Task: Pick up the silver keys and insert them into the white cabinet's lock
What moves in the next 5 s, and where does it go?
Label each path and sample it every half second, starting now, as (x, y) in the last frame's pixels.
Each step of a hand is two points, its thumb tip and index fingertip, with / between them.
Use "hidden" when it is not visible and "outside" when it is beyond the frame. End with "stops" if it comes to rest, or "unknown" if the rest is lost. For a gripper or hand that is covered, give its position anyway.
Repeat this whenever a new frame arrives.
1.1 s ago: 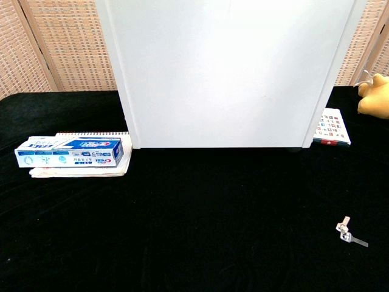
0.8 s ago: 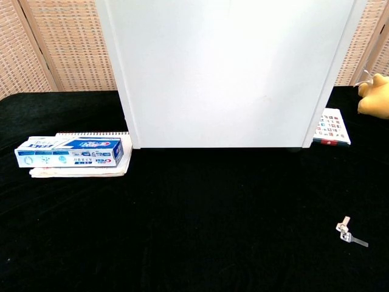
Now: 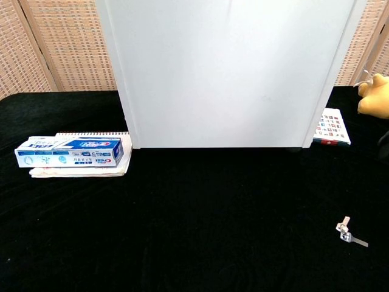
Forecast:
silver keys on a ring: (348, 233) (348, 233) (348, 233) (348, 233) (349, 234) (349, 234) (349, 232) (338, 186) (326, 130) (287, 26) (261, 1)
five-fingered robot hand: (388, 173)/(383, 159) (371, 224)/(349, 210) (357, 234)/(341, 223) (353, 233)/(339, 226) (351, 233)/(342, 228) (349, 230)/(344, 228) (350, 226)/(345, 223) (343, 178)/(337, 176) (336, 117)/(329, 115) (297, 4)/(289, 2) outside

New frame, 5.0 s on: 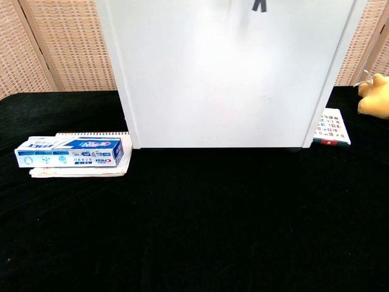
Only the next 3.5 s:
silver keys on a ring: (261, 1) (230, 5) (224, 2) (230, 3) (232, 3) (238, 4) (234, 10) (233, 12)

